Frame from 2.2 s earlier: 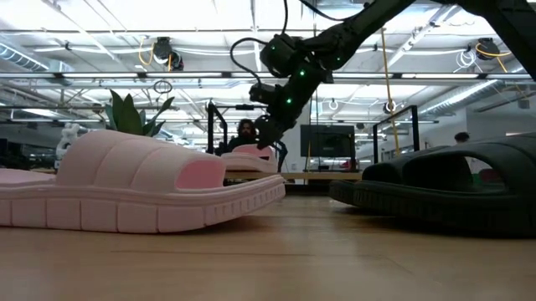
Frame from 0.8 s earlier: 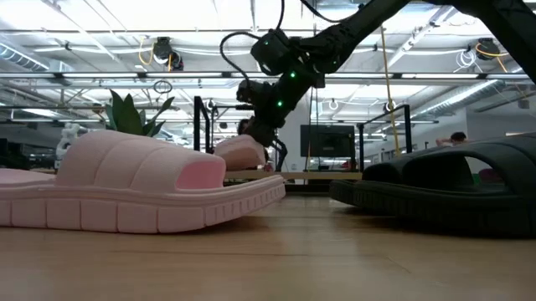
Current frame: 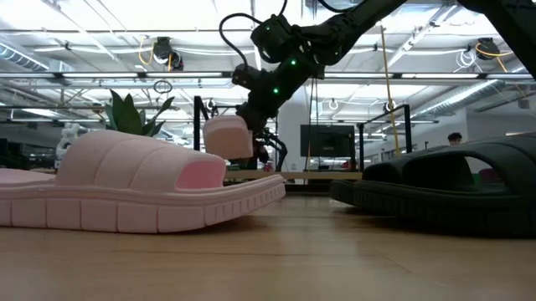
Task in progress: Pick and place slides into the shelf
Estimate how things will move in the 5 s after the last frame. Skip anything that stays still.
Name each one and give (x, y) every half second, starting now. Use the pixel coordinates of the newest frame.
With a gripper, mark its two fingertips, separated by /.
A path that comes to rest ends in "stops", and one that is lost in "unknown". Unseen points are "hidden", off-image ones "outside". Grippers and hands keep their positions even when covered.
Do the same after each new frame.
pink slide sandal: (228, 137) (224, 150) (226, 154) stops
robot's right gripper: (239, 128)/(239, 128) (237, 143)/(237, 142) (239, 145)/(239, 144) (235, 147)/(237, 146) (233, 148)/(236, 144) (231, 150)/(237, 143) (228, 122)/(237, 114) (228, 43)/(227, 43) (238, 33)/(219, 31) (285, 111)/(247, 95) (255, 116)/(227, 90)

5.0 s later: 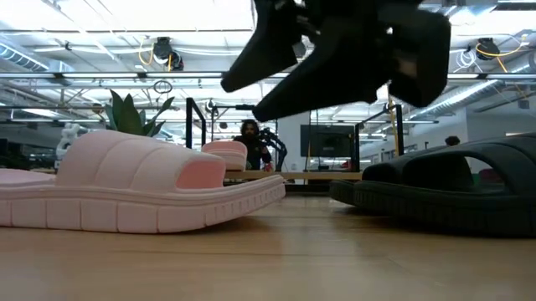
pink slide sandal: (121, 188) (121, 188) (121, 188) (121, 188) (121, 188) (121, 188) (121, 188) (121, 187) (119, 183) (116, 176) (107, 155)
robot's right gripper: (255, 116)/(227, 90) (251, 132)/(224, 99) (244, 133)/(216, 98) (229, 144)/(208, 110) (218, 152)/(199, 113) (222, 153)/(201, 113) (227, 159)/(204, 118) (211, 179)/(192, 134) (200, 161)/(188, 130) (191, 148)/(187, 139) (168, 112)/(168, 112)

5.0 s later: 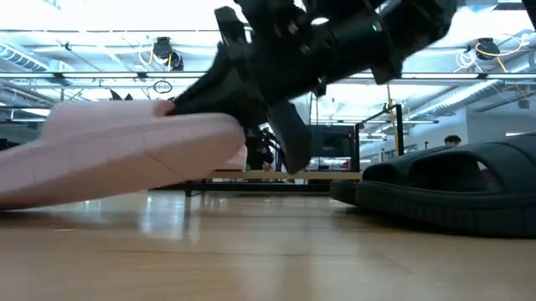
pink slide sandal: (107, 155) (110, 146) (144, 113) (171, 78) (159, 75) (178, 69) (194, 49) (207, 49) (214, 49) (214, 48) (212, 45)
robot's right gripper: (168, 112)/(168, 112) (163, 97)/(163, 97) (193, 70)/(193, 70) (230, 36)/(230, 36) (231, 27)/(231, 27) (235, 32)/(235, 32) (242, 1)/(242, 1) (254, 10)/(254, 10) stops

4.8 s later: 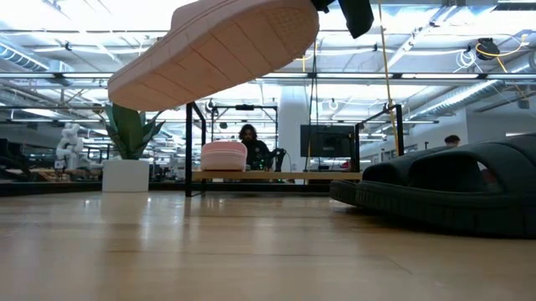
pink slide sandal: (214, 48) (210, 40) (213, 38) (213, 36) (211, 27) (212, 19) (206, 13) (216, 11) (266, 28) (290, 70) (284, 101)
robot's left gripper: outside (160, 30)/outside (192, 47)/outside (202, 31)/outside outside outside outside outside (279, 5)/(279, 5) (292, 44)/(292, 44) (284, 74)/(284, 74)
robot's right gripper: (254, 10)/(254, 10) (253, 5)/(253, 5) outside outside outside outside outside outside outside outside outside

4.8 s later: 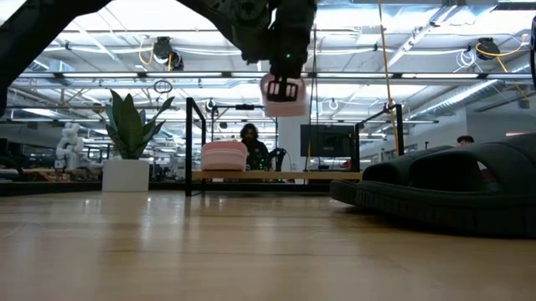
pink slide sandal: (284, 94) (284, 112) (285, 129) (280, 144) (275, 148) (267, 131) (274, 141) (274, 147) (272, 151) (272, 153) (272, 156)
robot's left gripper: (286, 69)/(286, 69) (282, 79)/(282, 79) (287, 99)/(287, 99) (281, 123)/(281, 123) (279, 129)/(279, 129) (272, 118)/(272, 118) (279, 123)/(279, 123) (280, 134)/(280, 134) (278, 135)/(278, 135) (282, 135)/(282, 135) (282, 139)/(282, 139)

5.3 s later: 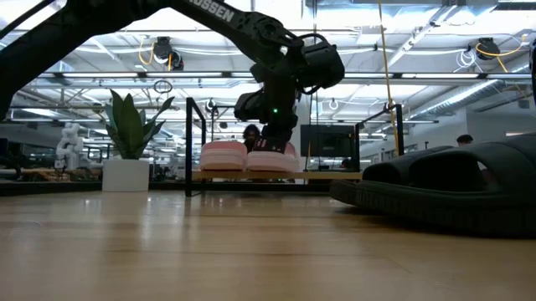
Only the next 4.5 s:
robot's left gripper: (279, 142)/(279, 142) (272, 144)/(272, 144) (272, 145)/(272, 145) (272, 146)/(274, 142) (274, 147)/(278, 138) (278, 146)/(284, 132) (280, 136)/(287, 118) (284, 72)/(292, 52) outside outside

